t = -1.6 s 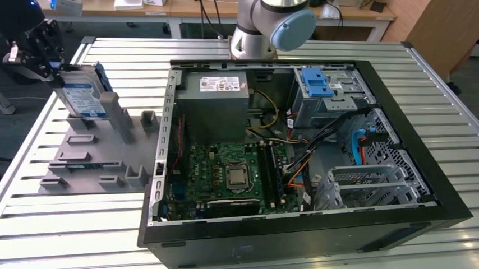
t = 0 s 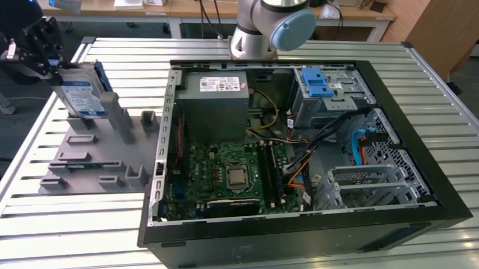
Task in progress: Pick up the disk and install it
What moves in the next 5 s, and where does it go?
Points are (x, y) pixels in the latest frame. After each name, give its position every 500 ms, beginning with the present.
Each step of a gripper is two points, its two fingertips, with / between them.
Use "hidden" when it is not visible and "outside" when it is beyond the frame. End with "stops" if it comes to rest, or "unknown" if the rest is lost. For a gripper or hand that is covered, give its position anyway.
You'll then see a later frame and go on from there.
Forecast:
hard disk in blue caddy: (81, 90) (81, 90) (80, 89) (80, 88) (80, 87) (79, 87) (79, 84) (78, 82) (77, 80) stops
gripper: (63, 77)/(58, 86) (62, 76)/(57, 85) (62, 75)/(56, 84) (62, 74)/(56, 83) (61, 73)/(55, 82) (60, 72)/(55, 81) (58, 69)/(52, 78) (57, 67)/(51, 76) (56, 65)/(50, 74) (54, 63)/(48, 72) (53, 61)/(47, 70)

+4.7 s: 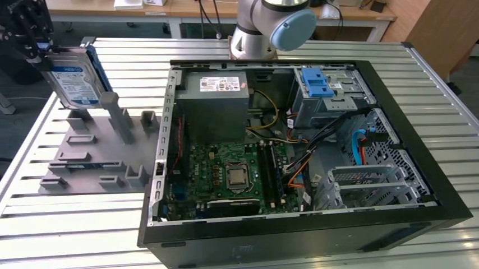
hard disk in blue caddy: (76, 78) (76, 76) (75, 75) (75, 74) (74, 72) (74, 71) (73, 70) (73, 68) (72, 66) (72, 64) (71, 62)
gripper: (54, 62)/(48, 71) (53, 61)/(47, 70) (52, 59)/(46, 68) (51, 58)/(45, 67) (51, 57)/(44, 65) (50, 55)/(43, 64) (49, 53)/(42, 62) (47, 51)/(41, 60) (46, 49)/(39, 58) (45, 47)/(38, 56) (44, 45)/(37, 54)

